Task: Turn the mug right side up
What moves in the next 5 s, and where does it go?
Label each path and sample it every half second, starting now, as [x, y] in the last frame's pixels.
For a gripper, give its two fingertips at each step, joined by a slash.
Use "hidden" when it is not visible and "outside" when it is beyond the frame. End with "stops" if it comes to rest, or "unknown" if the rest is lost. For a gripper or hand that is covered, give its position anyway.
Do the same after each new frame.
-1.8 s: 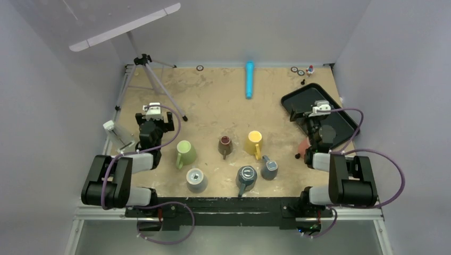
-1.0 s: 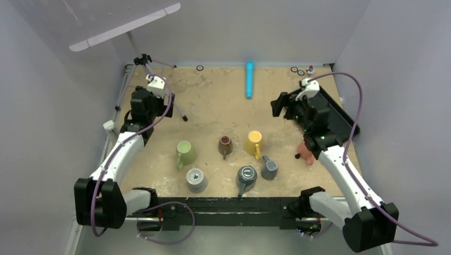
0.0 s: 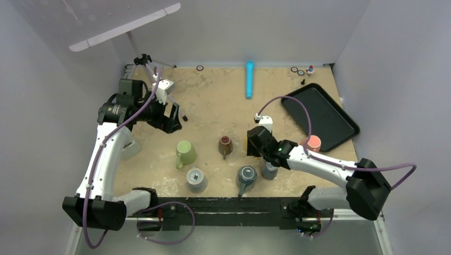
yellow mug: [254, 144] [253, 137] [245, 114] [229, 93] [218, 86] [210, 87] [197, 101] [202, 119] [202, 122] [202, 125] [203, 127]
robot's left gripper: [165, 117]/[182, 126] [165, 117]/[181, 126] [178, 107]/[193, 110] [203, 97]/[212, 97] [209, 89]/[214, 87] [211, 88]/[212, 88] [195, 108]/[196, 109] [194, 127]/[193, 128] [190, 129]/[189, 130] [192, 126]/[191, 126] [195, 126]/[193, 127]
robot's right gripper: [248, 147]/[259, 147] [251, 141]/[253, 141] [249, 119]/[251, 119] [229, 101]/[230, 100] [222, 98]/[222, 97] [215, 103]/[220, 101] [246, 94]/[259, 93] [231, 78]/[248, 74] [194, 102]/[212, 93] [196, 118]/[212, 110] [206, 120]/[209, 118]

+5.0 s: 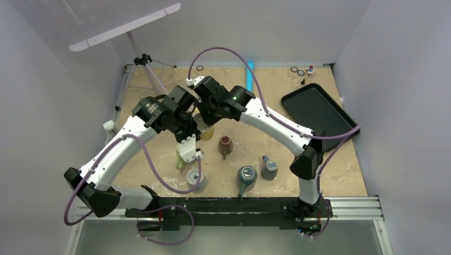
yellow mug: [203, 127] [253, 95] [291, 78] [308, 84] [317, 87] [316, 87] [316, 87] [316, 87] hidden hidden [316, 87]
brown mug: [225, 146] [225, 146] [225, 146] [225, 146] [225, 146] [225, 146] hidden [223, 141] [225, 139] [229, 130] [237, 93]
robot's left gripper: [195, 125]/[194, 126] [207, 100]/[198, 113] [192, 99]/[195, 117] [181, 119]/[189, 133] [180, 117]/[192, 135] [189, 128]/[204, 141] [209, 149]/[222, 158] [213, 146]/[223, 153] [215, 144]/[219, 147] [221, 141]/[222, 141] [235, 102]/[235, 102]
robot's right gripper: [207, 120]/[209, 118] [239, 95]/[242, 95] [320, 71]/[323, 72] [327, 85]/[329, 86] [324, 88]/[326, 90] [327, 69]/[343, 76] [312, 74]/[331, 82] [306, 79]/[326, 86] [304, 89]/[323, 94] [297, 86]/[316, 90] [258, 84]/[270, 86]

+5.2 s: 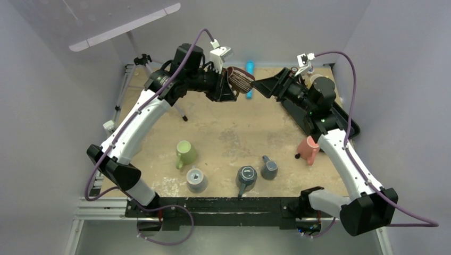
brown mug: [240, 80] [243, 78] [249, 75] [286, 78] [300, 97] stops
robot's left gripper: [236, 98]/[236, 98] [240, 98]/[241, 98] [237, 95]/[246, 102] [221, 97]/[234, 108] [214, 114]/[225, 126] [213, 115]/[224, 128] [196, 120]/[208, 134] [162, 147]/[173, 158] [164, 148]/[175, 159] [169, 149]/[183, 156] [173, 156]/[184, 159]
robot's right gripper: [252, 82]/[260, 84] [238, 84]/[238, 84] [244, 74]/[245, 74] [284, 70]/[286, 71] [296, 100]/[298, 100] [293, 100]/[295, 100] [292, 95]/[300, 95] [297, 78]/[311, 78] [281, 80]/[300, 81] [281, 83]/[301, 83] [279, 87]/[298, 86]

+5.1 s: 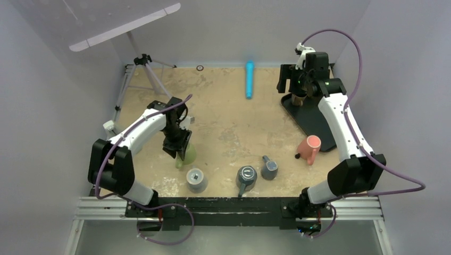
green mug: [185, 153] [187, 140] [188, 133] [189, 130] [198, 117] [213, 97] [220, 88] [230, 85] [263, 77] [303, 82] [338, 101]
robot's left gripper: [175, 158]/[183, 159] [180, 142]/[189, 143] [176, 146]/[185, 148] [182, 140]/[185, 141] [192, 133]/[195, 133] [209, 109]/[211, 109] [216, 106]/[218, 106] [221, 102]/[223, 102] [224, 103]/[232, 105] [205, 100]/[220, 108] [200, 102]/[215, 113]
robot's right gripper: [278, 87]/[298, 86] [279, 87]/[298, 86] [278, 89]/[297, 87] [279, 90]/[298, 89] [270, 95]/[288, 93] [240, 99]/[250, 98] [232, 91]/[237, 91] [228, 91]/[227, 91] [233, 88]/[233, 88] [306, 69]/[309, 69] [331, 104]/[333, 105]

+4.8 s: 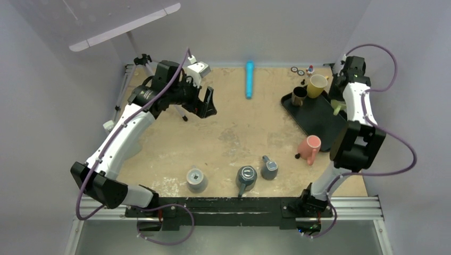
green mug: [339, 101] [335, 101] [334, 101] [331, 104] [329, 105] [330, 104] hidden [330, 104] stops
pale grey footed mug: [197, 180] [197, 180] [197, 180] [197, 180] [197, 180] [197, 180] [197, 180] [197, 179] [198, 156] stops
robot's left gripper: [201, 101]/[216, 112] [199, 103]/[214, 114] [200, 105]/[215, 116] [200, 104]/[215, 115] [200, 104]/[215, 115] [190, 129]/[202, 144] [198, 163]/[196, 184] [198, 151]/[198, 172] [192, 127]/[197, 147] [196, 120]/[203, 136] [186, 140]/[185, 156]
robot's right gripper: [331, 98]/[333, 98] [327, 99]/[329, 99] [325, 98]/[327, 98] [322, 105]/[324, 105] [319, 104]/[327, 103] [320, 79]/[342, 79] [285, 100]/[306, 97] [286, 107]/[306, 104] [285, 108]/[305, 105] [285, 108]/[305, 105] [283, 111]/[303, 108]

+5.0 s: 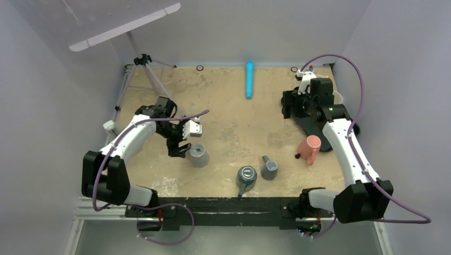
pale grey footed mug: [198, 156] [202, 156] [207, 157] [210, 152] [212, 145] [220, 107] [224, 89] [244, 90] [294, 93] [316, 102] [316, 108]
robot's left gripper: [186, 140]/[186, 156] [195, 146]/[194, 158] [197, 154]/[200, 162] [194, 157]/[196, 165] [199, 158]/[200, 160] [212, 115]/[213, 117] [219, 108]/[219, 110] [212, 104]/[221, 116] [196, 104]/[210, 117] [186, 112]/[201, 126] [186, 112]/[200, 126]
robot's right gripper: [283, 111]/[303, 108] [283, 112]/[303, 109] [283, 112]/[302, 109] [282, 111]/[302, 109] [282, 110]/[301, 108] [241, 107]/[253, 102] [226, 100]/[228, 98] [236, 89]/[236, 89] [300, 80]/[301, 80] [311, 106]/[313, 107] [306, 109]/[308, 109]

